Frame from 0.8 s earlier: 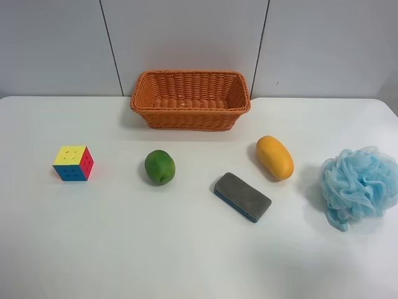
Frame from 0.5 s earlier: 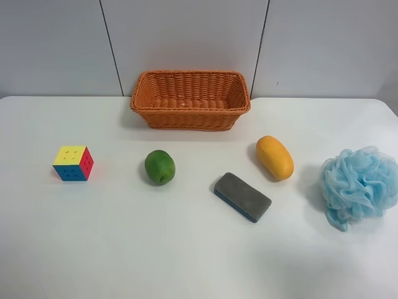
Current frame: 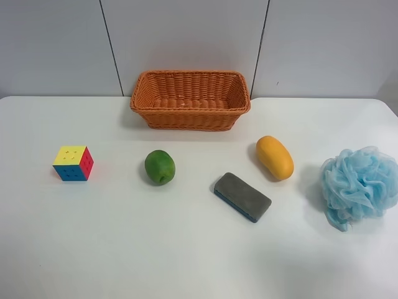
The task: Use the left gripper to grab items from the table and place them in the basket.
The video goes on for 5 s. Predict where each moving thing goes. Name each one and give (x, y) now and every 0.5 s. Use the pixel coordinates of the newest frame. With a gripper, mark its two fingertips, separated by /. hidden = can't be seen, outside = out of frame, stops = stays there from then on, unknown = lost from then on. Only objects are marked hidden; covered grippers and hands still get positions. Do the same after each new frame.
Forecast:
green lime: (160, 167) (160, 167) (160, 167) (160, 167) (160, 167) (160, 167) (159, 165) (155, 157) (151, 149) (153, 114) (164, 69)
black robot gripper: outside outside outside (31, 122)/(75, 125) (96, 142)/(150, 143) (124, 165)/(174, 160) (134, 170)/(179, 163) (135, 163)/(175, 157) (135, 155)/(171, 150) (139, 122)/(173, 118) (151, 75)/(184, 73)

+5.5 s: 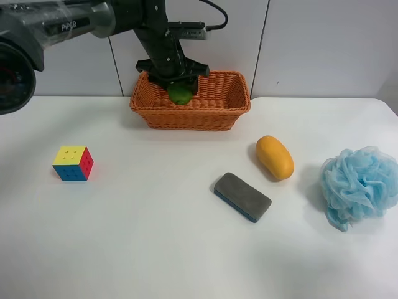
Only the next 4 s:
green lime: (180, 92) (183, 96) (203, 104) (208, 106) stops
black robot gripper: (170, 92)/(195, 94) (163, 87)/(196, 89) (153, 78)/(194, 80) (123, 41)/(172, 46) (46, 73)/(106, 83) outside outside outside outside

